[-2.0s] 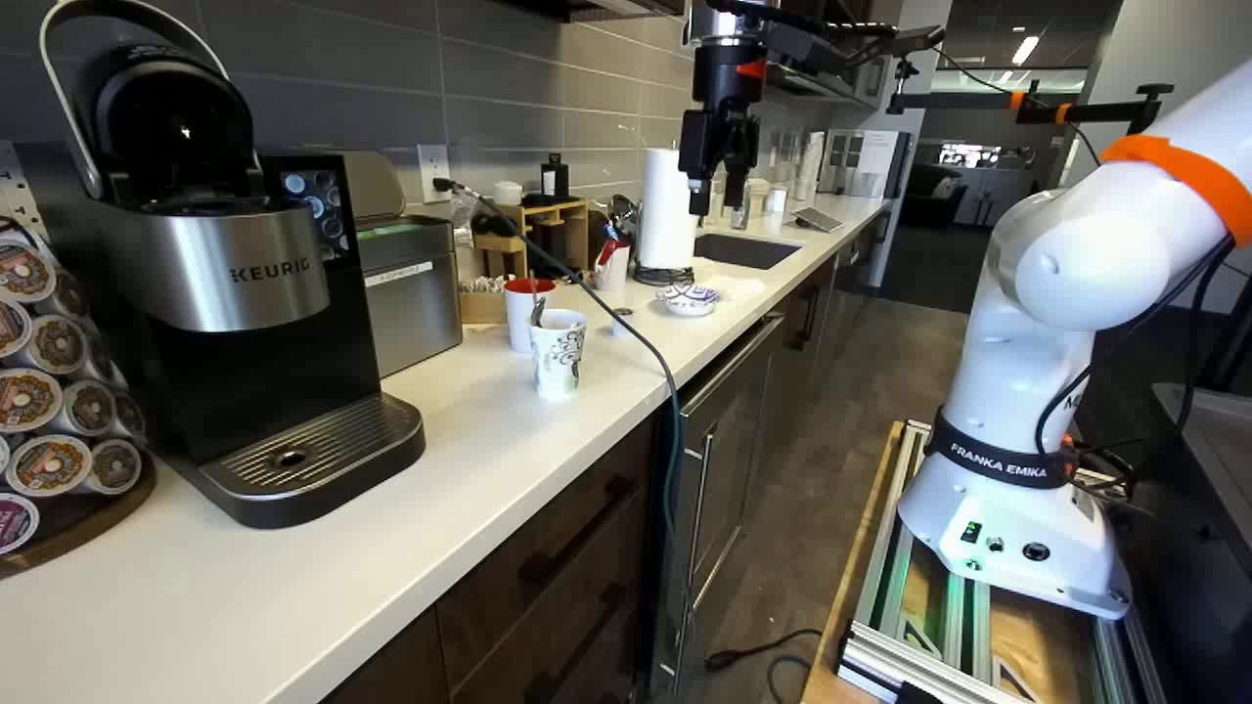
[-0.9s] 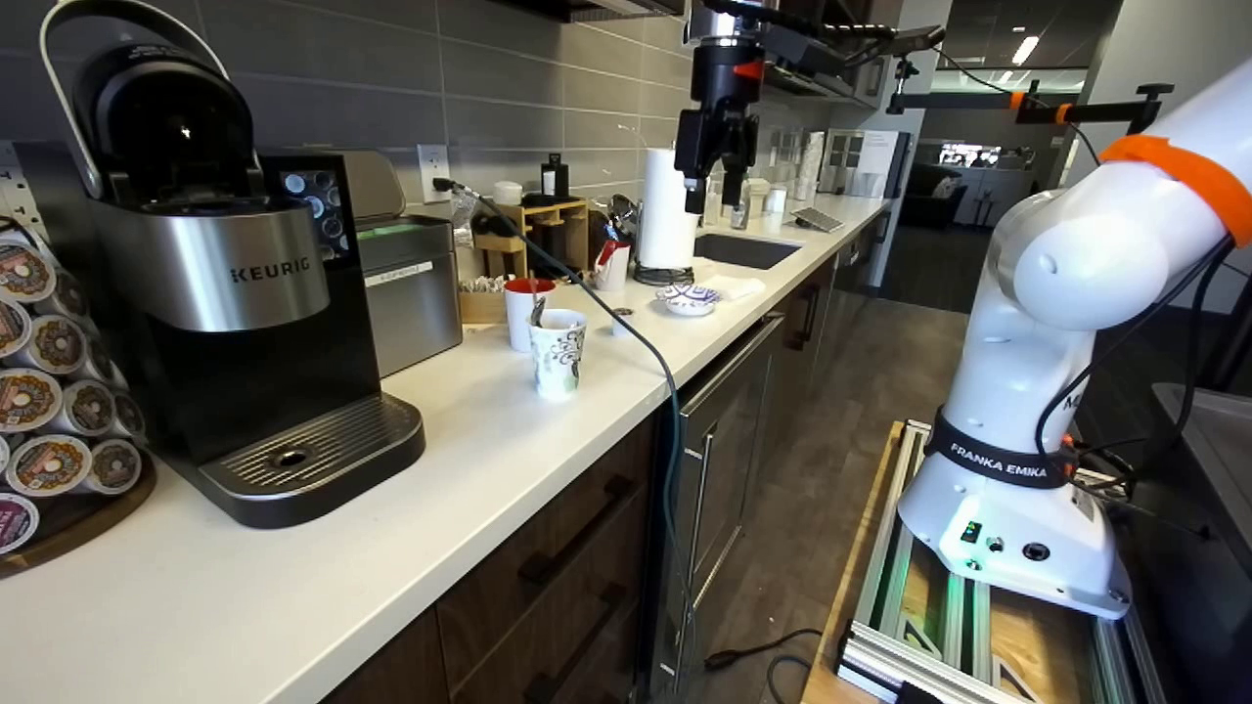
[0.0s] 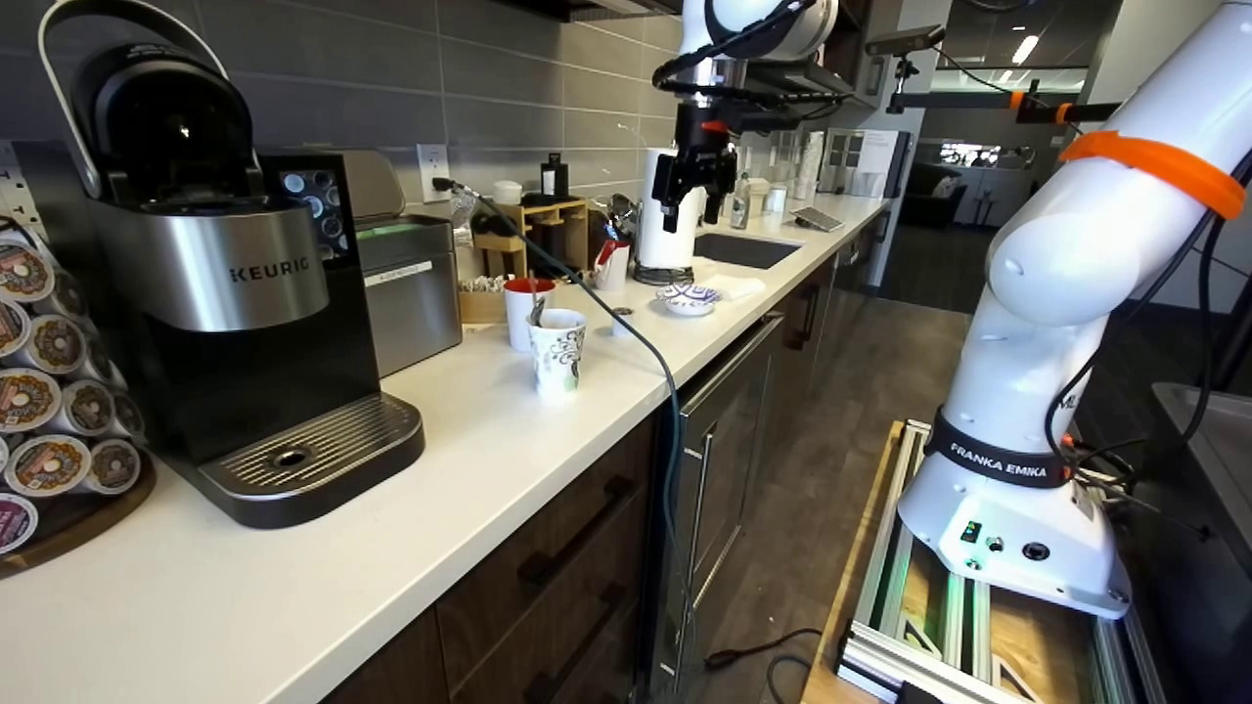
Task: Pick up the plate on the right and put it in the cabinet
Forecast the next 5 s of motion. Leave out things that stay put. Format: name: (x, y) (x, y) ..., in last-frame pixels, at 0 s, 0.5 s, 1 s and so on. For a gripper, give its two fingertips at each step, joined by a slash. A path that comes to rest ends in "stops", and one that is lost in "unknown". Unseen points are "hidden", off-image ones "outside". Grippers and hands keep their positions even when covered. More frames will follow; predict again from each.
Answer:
gripper: (708, 224)/(672, 232) (706, 216)/(670, 227) (693, 224)/(668, 249) (712, 256)/(698, 287) (713, 257)/(698, 288) (716, 273)/(712, 301) (713, 303)/(719, 331) (706, 286)/(715, 315) (708, 274)/(717, 303) (706, 281)/(718, 310) (698, 294)/(707, 314)

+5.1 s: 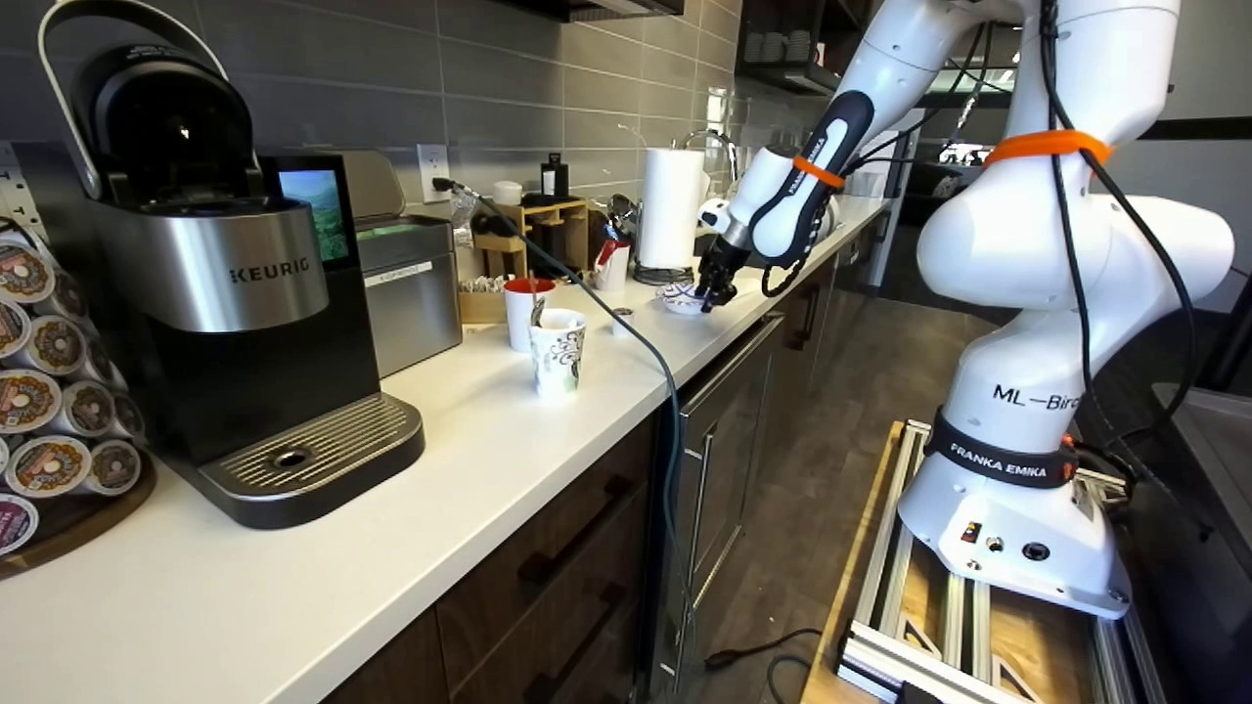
blue-patterned white plate: (687, 299) (685, 297) (678, 297) (679, 277) (677, 249) (670, 211) (660, 187) (637, 167) (602, 128) (575, 89) (566, 48)
gripper: (698, 297)/(705, 312) (699, 304)/(700, 306) (692, 299)/(692, 300) (700, 290)/(700, 291) (700, 258)/(700, 259) (689, 211)/(689, 212) (685, 197)/(686, 198) (661, 181)/(661, 182) (633, 142)/(634, 144) (596, 108)/(597, 110) (587, 58)/(588, 60)

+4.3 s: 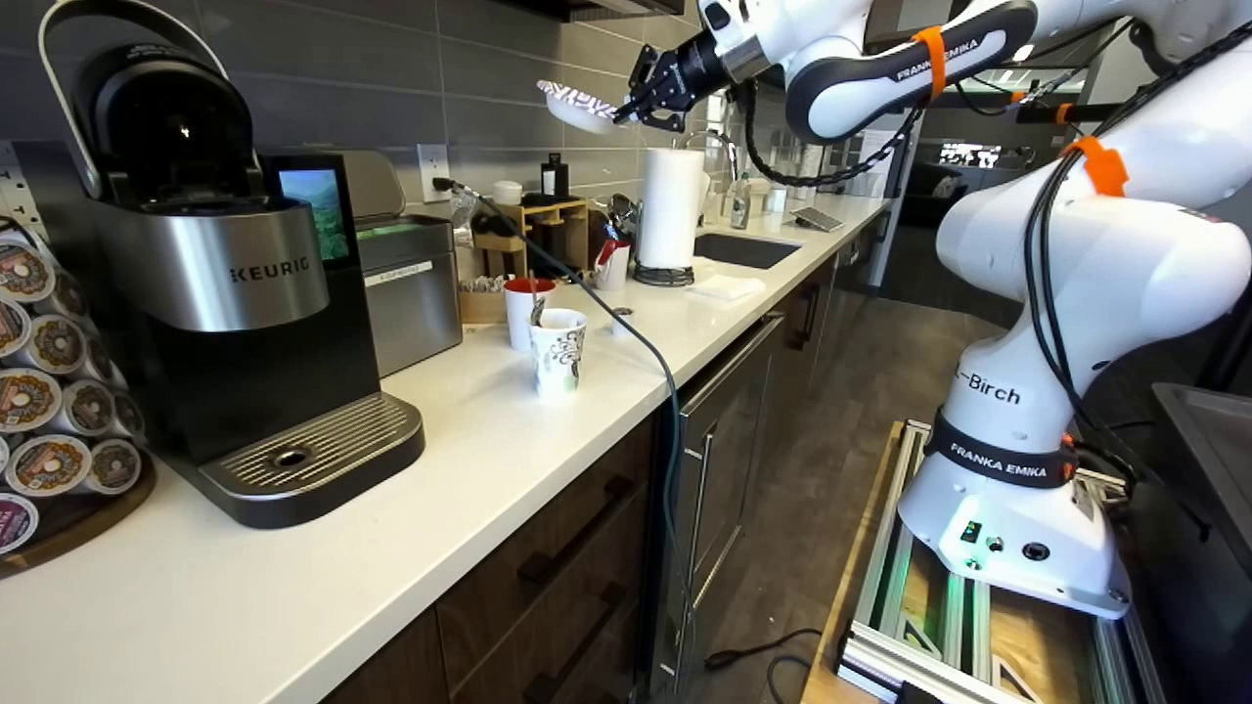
blue-patterned white plate: (579, 108) (570, 67) (561, 27) hidden hidden hidden hidden hidden hidden hidden hidden
gripper: (612, 124)/(613, 126) (588, 80)/(588, 82) (587, 35)/(588, 37) outside outside outside outside outside outside outside outside

